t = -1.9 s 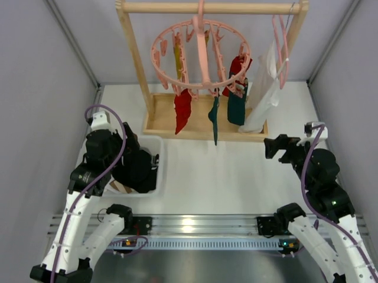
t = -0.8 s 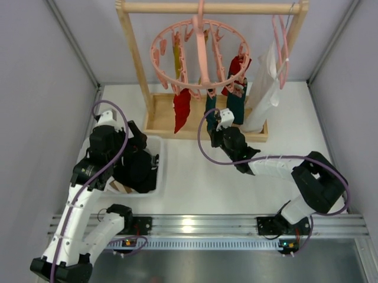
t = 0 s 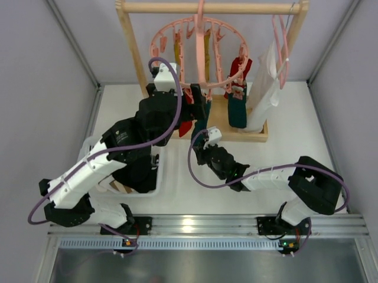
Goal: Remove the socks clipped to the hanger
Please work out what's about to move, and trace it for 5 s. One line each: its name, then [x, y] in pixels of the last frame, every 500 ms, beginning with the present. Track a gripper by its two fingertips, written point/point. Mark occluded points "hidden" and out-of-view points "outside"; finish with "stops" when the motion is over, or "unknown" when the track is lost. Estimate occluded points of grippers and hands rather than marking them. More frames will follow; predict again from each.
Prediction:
dark teal sock: [201, 123] [199, 124] [198, 125] [197, 126] [197, 127] [197, 131] [202, 153] [205, 163] [193, 155] [153, 155] [130, 167]
dark teal reindeer sock: [237, 106] [234, 113] [229, 116] [224, 112] [228, 113] [226, 113] [227, 113] [229, 109] [231, 112] [231, 108] [233, 110]
red santa sock: [238, 75] [244, 83] [245, 88] [241, 84] [243, 84] [242, 84] [242, 84] [243, 83] [244, 84] [241, 81] [242, 82]
red sock: [185, 113] hidden [167, 99] [165, 98] [168, 98] [167, 98] [168, 99] hidden [173, 108] [172, 105] [176, 106]
mustard yellow sock: [178, 53] [185, 50] [191, 51] [191, 49] [189, 50] [188, 50] [188, 50] [189, 54] [187, 60] stops
mustard yellow sock: [206, 56] [216, 60] [221, 63] [218, 60] [217, 60] [214, 59] [215, 59] [215, 62] [213, 64] [212, 62] [210, 62]
robot's left gripper: [177, 98]/[204, 99] [192, 95]/[216, 99] [184, 93]/[206, 94] [183, 93]/[200, 93] [189, 93]/[199, 93] [192, 92]/[199, 92] [192, 92]/[199, 92] [189, 95]/[202, 95] [150, 107]/[176, 105] [87, 120]/[112, 107] [74, 131]/[98, 116]
robot's right gripper: [193, 146]/[194, 146] [192, 147]/[193, 147] [190, 145]/[191, 145] [189, 145]/[190, 145] [187, 145]/[188, 144] [188, 147]/[189, 147] [192, 154]/[193, 154] [197, 156]/[197, 155] [190, 156]/[191, 156] [144, 157]/[145, 156] [125, 176]/[131, 157]

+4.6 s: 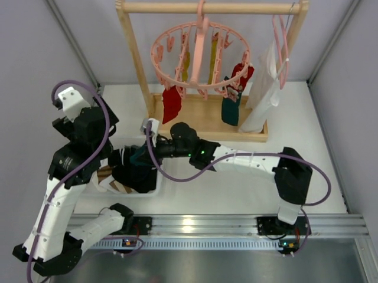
dark teal sock: [140, 156] [126, 171] stops
dark teal reindeer sock: [231, 105] [234, 112] [235, 108] [234, 110] [234, 108] [231, 110] [219, 119] [197, 125] [182, 129] [179, 131] [178, 131]
red santa sock: [240, 80] [243, 83] [242, 80] [242, 80] [241, 79] [240, 78] [240, 80] [235, 98] [218, 109] [219, 109] [226, 109]
red sock: [171, 104] [178, 107] [177, 107] [176, 109] [176, 107] [176, 107] [175, 107] hidden hidden [159, 75] [163, 76]
mustard yellow sock: [185, 60] [184, 61] [184, 61] [183, 61] [182, 59] [182, 60] [182, 60] [196, 60] [224, 66] [226, 66] [219, 63]
mustard yellow sock: [213, 61] [209, 62] [209, 62] [210, 62] [209, 61] [208, 61] [209, 61] [222, 69] [239, 84] [241, 84] [240, 78]
robot's left gripper: [78, 125]/[103, 109] [76, 131]/[101, 116] [124, 132]/[147, 127] [144, 138]/[164, 143] [148, 146]/[166, 152] [149, 146]/[167, 153] [146, 113]/[165, 115] [169, 89]/[194, 91] [167, 91]/[194, 92] [163, 92]/[190, 93] [168, 94]/[189, 94]
robot's right gripper: [134, 160]/[134, 160] [135, 174]/[143, 155] [205, 147]/[222, 134] [234, 132]/[253, 125] [230, 124]/[245, 117] [227, 124]/[236, 119] [212, 127]/[213, 127] [188, 138]/[188, 138] [174, 142]/[174, 141] [173, 143]/[173, 143] [172, 144]/[172, 144]

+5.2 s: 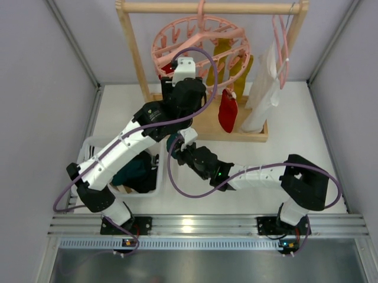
dark teal reindeer sock: [178, 130] [176, 130] [176, 131] [178, 135] [186, 148] [180, 159] [141, 158] [136, 161] stops
red santa sock: [228, 110] [227, 105] [219, 113] [219, 111] [218, 109] [230, 105] [225, 101] [238, 107] [232, 100] [241, 100] [234, 96]
red sock: [167, 77] [158, 75] [166, 74] [166, 73] [159, 73] hidden [160, 82] [164, 88] [158, 90] [165, 94] [160, 95]
mustard yellow sock: [218, 62] [216, 61] [226, 65] [229, 66] [221, 63] [225, 65] [214, 61] [216, 63] [204, 62] [206, 61] [198, 63]
mustard yellow sock: [240, 77] [239, 73] [241, 84] [244, 84] [238, 80] [244, 78] [236, 74] [236, 73] [228, 73] [230, 69] [224, 70]
robot's left gripper: [173, 94]/[192, 94] [175, 96]/[192, 96] [173, 95]/[190, 95] [173, 93]/[183, 93] [179, 92]/[184, 92] [148, 103]/[174, 101] [88, 119]/[115, 107] [92, 120]/[119, 110] [90, 124]/[117, 116] [108, 134]/[134, 130] [113, 135]/[139, 133]
robot's right gripper: [171, 145]/[171, 144] [169, 145]/[169, 144] [168, 145]/[168, 144] [168, 145]/[168, 145] [180, 156]/[181, 155] [184, 158]/[185, 157] [134, 158]/[135, 157] [131, 176]/[138, 156] [159, 169]/[168, 146] [221, 133]/[241, 124] [228, 126]/[245, 120]

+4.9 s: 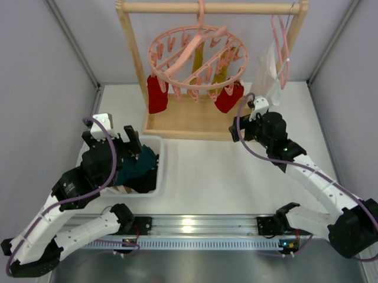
red santa sock: [230, 97] [244, 94] [235, 96] [232, 89] [233, 91] [238, 94] [239, 96] [235, 95] [234, 99] [230, 106] [208, 113]
red sock: [157, 94] [169, 99] [158, 96] [168, 101] [165, 100] [164, 98] [163, 98] [163, 97] [162, 97] [160, 93] [164, 71]
mustard yellow sock: [197, 63] [204, 61] [194, 64] [201, 63] [197, 66] [198, 65] [198, 65] [199, 64] [197, 65] [200, 62] [223, 68]
mustard yellow sock: [221, 72] [231, 66] [218, 72] [230, 64] [225, 68] [224, 69] [225, 69] [225, 68] [224, 69] [224, 70] [242, 85]
robot's left gripper: [111, 135]/[137, 132] [114, 136]/[140, 133] [116, 136]/[142, 133] [119, 135]/[145, 134] [121, 135]/[147, 134] [121, 135]/[147, 134] [121, 136]/[146, 134] [121, 136]/[146, 134] [121, 135]/[146, 134] [129, 127]/[154, 125] [146, 91]/[172, 88]
robot's right gripper: [230, 127]/[248, 121] [228, 117]/[247, 112] [228, 111]/[248, 106] [230, 104]/[230, 104] [226, 107]/[235, 104] [229, 107]/[245, 104] [231, 109]/[250, 107] [229, 107]/[239, 104] [226, 102]/[230, 100] [222, 113]/[222, 113] [198, 125]/[198, 125]

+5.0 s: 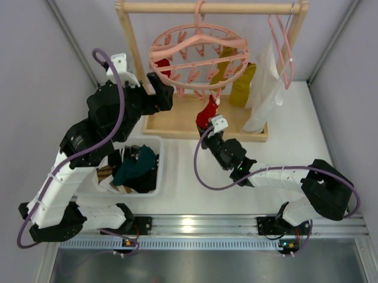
red santa sock: [207, 113] [186, 112] hidden [176, 112] hidden [182, 131] [181, 147] [149, 149] [108, 154] [110, 166] [110, 166]
red sock: [164, 71] [173, 63] [171, 58] [175, 58] [176, 58] [178, 55] [177, 64] [173, 66] [172, 70] [169, 74] [167, 74]
mustard yellow sock: [223, 68] [235, 80] [228, 82] [237, 84] [239, 82] [236, 82] [239, 83] [235, 78] [234, 75] [231, 77] [225, 68]
mustard yellow sock: [242, 85] [238, 99] [228, 101] [236, 106] [235, 106] [230, 102] [240, 104] [241, 98] [242, 95] [241, 95] [240, 89]
robot's left gripper: [146, 91]/[172, 88] [163, 85]/[191, 86] [162, 88]/[189, 90] [169, 93]/[192, 95] [169, 94]/[184, 96] [174, 94]/[181, 95] [164, 96]/[188, 98] [126, 100]/[154, 97] [89, 106]/[117, 96] [91, 114]/[118, 105] [141, 124]/[166, 122]
robot's right gripper: [197, 125]/[198, 125] [173, 128]/[174, 127] [167, 128]/[167, 128] [163, 129]/[163, 129] [161, 130]/[161, 130] [166, 139]/[167, 139] [184, 156]/[184, 155] [153, 153]/[154, 153] [100, 155]/[102, 149] [135, 168]/[141, 150] [205, 143]/[222, 130]

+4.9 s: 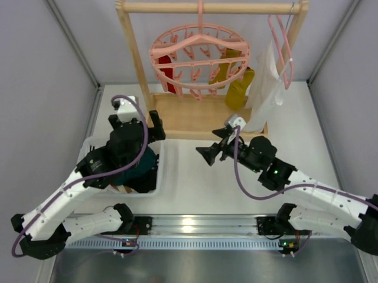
red sock: [167, 73] [165, 78] [166, 73] [168, 71] [170, 66] [181, 64] [180, 63] [178, 64] stops
mustard yellow sock: [225, 68] [227, 71] [226, 65] [227, 68] [235, 75] [238, 81] [237, 79] [238, 75] [241, 75] [237, 77] [237, 77]
mustard yellow sock: [239, 90] [242, 88] [242, 85] [240, 86] [240, 95] [235, 103] [235, 99] [236, 94] [238, 95] [239, 97] [239, 98]
robot's left gripper: [135, 123]/[160, 120] [164, 114]/[188, 115] [176, 93]/[200, 90] [147, 82]/[171, 74] [139, 80]/[162, 71] [128, 73]/[150, 62] [130, 73]/[152, 63] stops
robot's right gripper: [196, 146]/[212, 131] [229, 131]/[247, 124] [222, 134]/[236, 127] [220, 128]/[235, 122] [219, 124]/[234, 117] [227, 117]/[243, 110] [222, 115]/[232, 110] [224, 109]/[236, 106] [229, 116]/[245, 111] [232, 115]/[247, 110] [232, 116]/[246, 110]

